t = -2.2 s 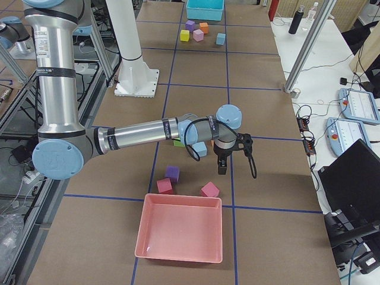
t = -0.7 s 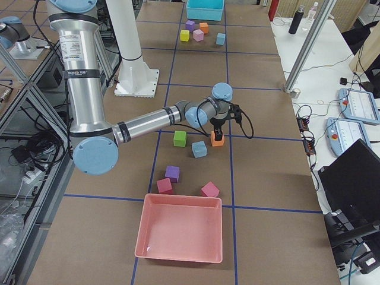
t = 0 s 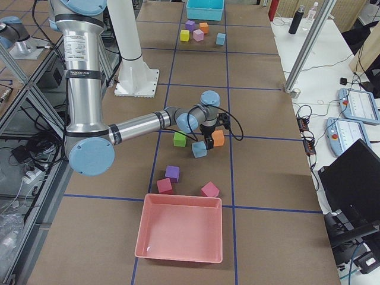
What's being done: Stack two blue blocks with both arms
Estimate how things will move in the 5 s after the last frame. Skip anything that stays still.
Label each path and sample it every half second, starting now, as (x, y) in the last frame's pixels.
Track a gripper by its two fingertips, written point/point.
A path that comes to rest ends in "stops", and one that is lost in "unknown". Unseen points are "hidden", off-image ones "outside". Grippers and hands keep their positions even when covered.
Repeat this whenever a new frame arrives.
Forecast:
light blue block: (199, 150) (199, 150) (199, 150) (199, 149) (204, 136) (210, 117) (216, 96) (214, 88) (209, 84) (204, 81) (203, 82)
robot's left gripper: outside outside outside outside outside (216, 6)/(216, 11) (223, 22)/(222, 27) (224, 32)/(223, 37) stops
robot's right gripper: (204, 135)/(208, 149) (199, 139)/(204, 152) (197, 141)/(202, 154) (197, 145)/(200, 153) (200, 134)/(203, 142) (212, 109)/(214, 116) (217, 90)/(218, 97) (213, 81)/(214, 87) (205, 76)/(205, 82) (204, 78)/(203, 83) (203, 80)/(203, 86)

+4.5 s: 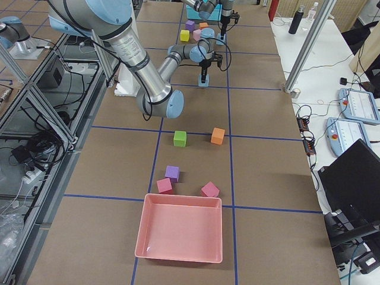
light blue block: (221, 39) (221, 39) (220, 39) hidden hidden hidden hidden (202, 71) (202, 75) stops
robot's left gripper: (224, 33)/(221, 39) (223, 34)/(222, 39) (222, 35)/(220, 40) (221, 38)/(219, 41) (224, 40)/(224, 43) (218, 49)/(219, 52) (206, 61)/(208, 65) (199, 70)/(201, 74) (201, 73)/(202, 78) stops
robot's right gripper: (204, 78)/(203, 83) (203, 80)/(203, 86) (208, 72)/(207, 81) (213, 71)/(213, 81) (221, 87)/(222, 99) (233, 109)/(236, 123) (243, 132)/(248, 148) (247, 155)/(254, 174) (246, 160)/(254, 179) stops

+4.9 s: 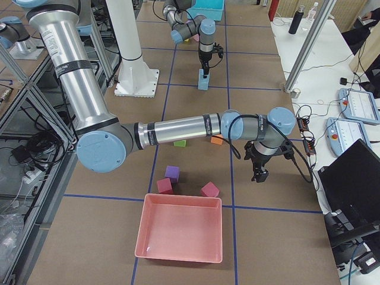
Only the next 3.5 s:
robot's left gripper: (203, 72)/(204, 78) (207, 65)/(209, 73) (224, 35)/(224, 41) (232, 2)/(231, 8) outside stops

